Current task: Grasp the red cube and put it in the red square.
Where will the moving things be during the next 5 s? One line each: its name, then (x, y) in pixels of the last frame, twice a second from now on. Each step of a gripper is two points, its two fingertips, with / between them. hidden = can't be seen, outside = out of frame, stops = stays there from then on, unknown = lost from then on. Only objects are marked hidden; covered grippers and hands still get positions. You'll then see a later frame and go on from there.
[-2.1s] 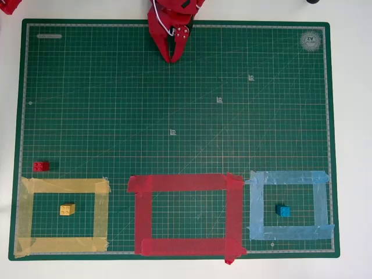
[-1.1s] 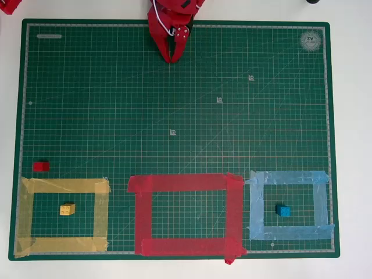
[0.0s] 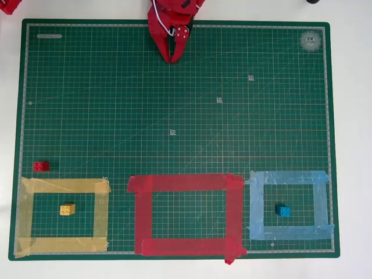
gripper: (170, 63)/(171, 63) (170, 63)/(171, 63) (170, 63)/(171, 63) (125, 91)/(126, 91) (63, 121)/(64, 121) (61, 154)/(62, 154) (51, 158)/(52, 158) (47, 154)/(62, 168) (41, 160)/(62, 179) (32, 158)/(53, 178) (26, 160)/(46, 180)

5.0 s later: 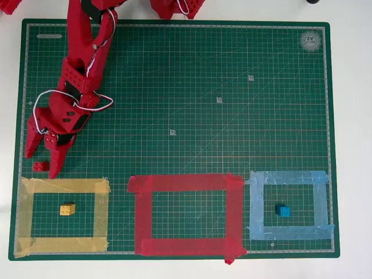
red cube: (41, 166) (41, 166) (47, 176) (54, 187) (62, 199) (123, 201) (183, 203) (183, 206) (177, 204) (174, 204) (173, 205)
gripper: (26, 160)/(46, 180) (26, 161)/(43, 178) (26, 161)/(40, 175) (25, 162)/(29, 167) (32, 199)/(39, 204) (168, 200)/(176, 200) (180, 212)/(187, 212) (177, 215)/(184, 215) (172, 212)/(179, 213) (169, 213)/(179, 213) (167, 213)/(181, 213)

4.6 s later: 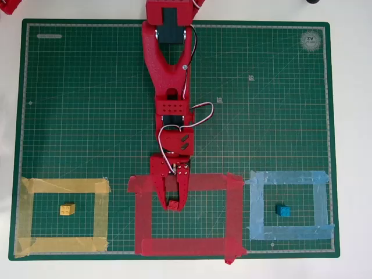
gripper: (168, 212)/(178, 213) (167, 213)/(182, 214) (161, 169)/(179, 172) (172, 107)/(188, 108) (172, 85)/(173, 85) (171, 65)/(172, 65) (172, 63)/(172, 63) stops

